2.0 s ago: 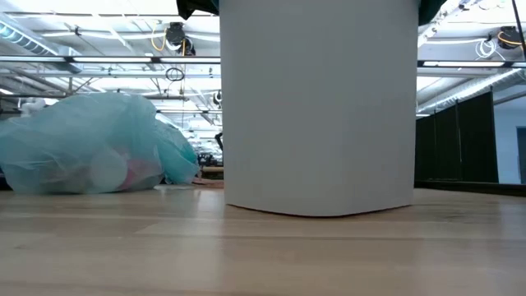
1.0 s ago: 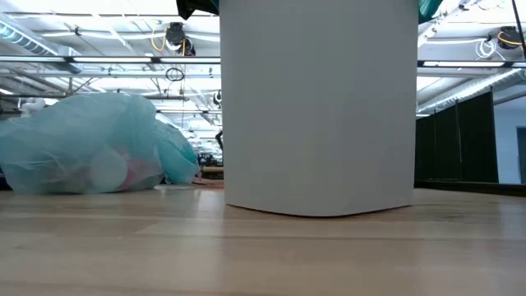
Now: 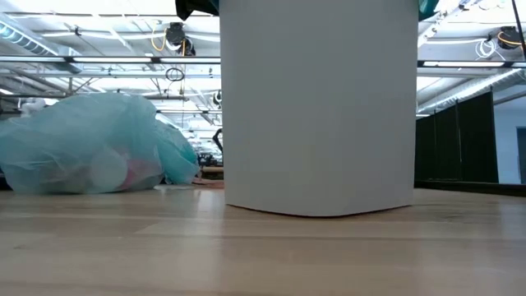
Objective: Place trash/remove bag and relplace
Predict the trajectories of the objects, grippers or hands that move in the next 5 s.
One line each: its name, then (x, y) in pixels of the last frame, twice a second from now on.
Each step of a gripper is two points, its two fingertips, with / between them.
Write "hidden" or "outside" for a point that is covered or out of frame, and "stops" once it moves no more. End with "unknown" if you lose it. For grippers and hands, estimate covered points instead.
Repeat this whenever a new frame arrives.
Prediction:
white trash bin: (319, 100) (378, 97) (409, 98) (429, 99) (433, 99) (434, 99) (434, 99) (434, 99) (432, 99) (400, 99) (378, 99)
empty teal bin liner: (329, 4) (345, 8) (371, 8) (388, 8) (392, 8) (392, 8) (390, 8) (389, 8) (390, 8) (362, 8) (343, 8)
robot's left gripper: (239, 17)/(239, 17) (239, 20)/(239, 20) outside (307, 4)/(307, 4) (307, 1)/(307, 1) (307, 2)/(307, 2) (301, 13)/(301, 13) outside outside outside outside
robot's right gripper: outside outside outside outside outside outside (393, 19)/(393, 19) outside outside outside outside

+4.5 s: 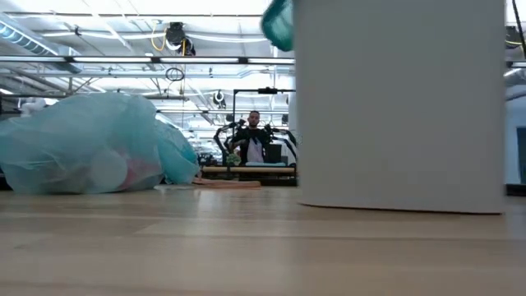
white trash bin: (400, 99) (378, 99) (356, 99) (354, 97) (340, 93) (307, 97) (311, 98) (349, 100) (380, 103) (384, 103) (388, 104)
empty teal bin liner: (362, 8) (343, 8) (325, 8) (321, 9) (299, 10) (279, 8) (279, 8) hidden hidden hidden hidden
robot's right gripper: outside outside outside (365, 9)/(365, 9) (366, 7)/(366, 7) (358, 11)/(358, 11) (356, 34)/(356, 34) (359, 62)/(359, 62) (366, 43)/(366, 43) (368, 35)/(368, 35) outside

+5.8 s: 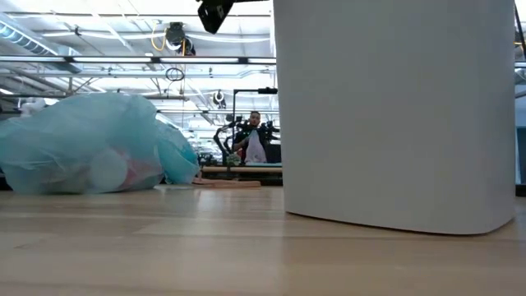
white trash bin: (397, 104) (397, 104) (397, 104) (397, 104) (400, 104) (416, 105) (415, 107) (398, 107) (381, 107) (367, 107) (346, 105)
empty teal bin liner: hidden hidden hidden hidden hidden (394, 0) hidden hidden hidden (351, 0) (335, 0)
robot's left gripper: outside outside outside outside outside outside outside (242, 16)/(242, 16) (240, 34)/(240, 34) (244, 36)/(244, 36) (240, 48)/(240, 48)
robot's right gripper: outside outside (356, 22)/(356, 22) (360, 57)/(360, 57) (375, 18)/(375, 18) (422, 10)/(422, 10) (429, 30)/(429, 30) (417, 55)/(417, 55) outside outside outside

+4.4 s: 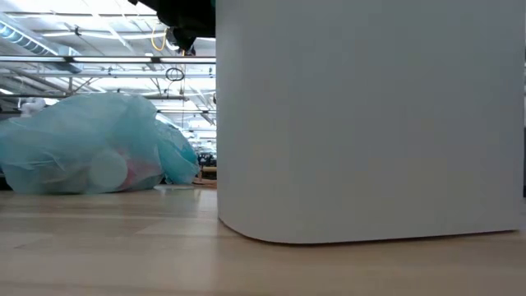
white trash bin: (370, 107) (349, 105) (333, 103) (335, 103) (338, 102) (338, 101) (337, 100) (327, 100) stops
empty teal bin liner: (353, 0) (337, 0) (324, 0) (322, 1) (321, 3) (320, 6) (319, 8) (315, 10) (317, 14) (321, 16) (322, 16)
robot's left gripper: (243, 35)/(243, 35) (245, 46)/(245, 46) outside outside (212, 15)/(212, 15) (223, 56)/(223, 56) (194, 39)/(194, 39) (225, 21)/(225, 21) (255, 52)/(255, 52) (257, 61)/(257, 61) (237, 23)/(237, 23)
robot's right gripper: outside outside outside outside outside outside outside (421, 9)/(421, 9) (425, 47)/(425, 47) (455, 14)/(455, 14) outside

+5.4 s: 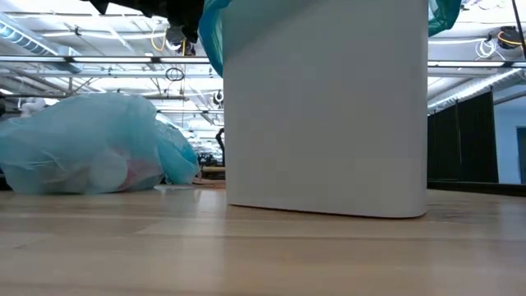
robot's left gripper: (234, 15)/(234, 15) (228, 39)/(228, 39) (229, 38)/(229, 38) (230, 31)/(230, 31) (230, 32)/(230, 32) (233, 16)/(233, 16) outside outside outside outside (236, 10)/(236, 10)
robot's right gripper: outside (305, 39)/(305, 39) (308, 12)/(308, 12) (307, 61)/(307, 61) (313, 91)/(313, 91) (314, 59)/(314, 59) (316, 70)/(316, 70) outside outside (388, 25)/(388, 25) (435, 49)/(435, 49)

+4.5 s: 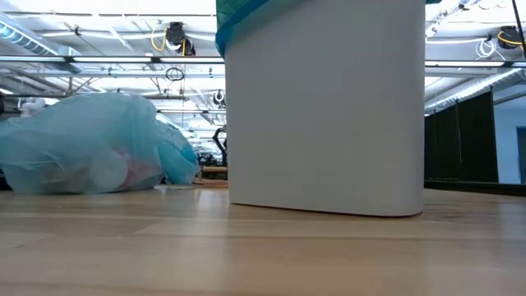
empty teal bin liner: (318, 11) (319, 13) (320, 15) (321, 16) (321, 16) (324, 18) (327, 21) stops
robot's left gripper: outside (236, 10)/(236, 10) (238, 33)/(238, 33) outside outside (252, 13)/(252, 12) outside outside (221, 15)/(221, 15) (226, 25)/(226, 25) (228, 18)/(228, 18)
robot's right gripper: (388, 25)/(388, 25) (435, 49)/(435, 49) (432, 32)/(432, 32) outside outside (412, 18)/(412, 18) (439, 26)/(439, 26) outside (439, 6)/(439, 6) (416, 6)/(416, 6) outside

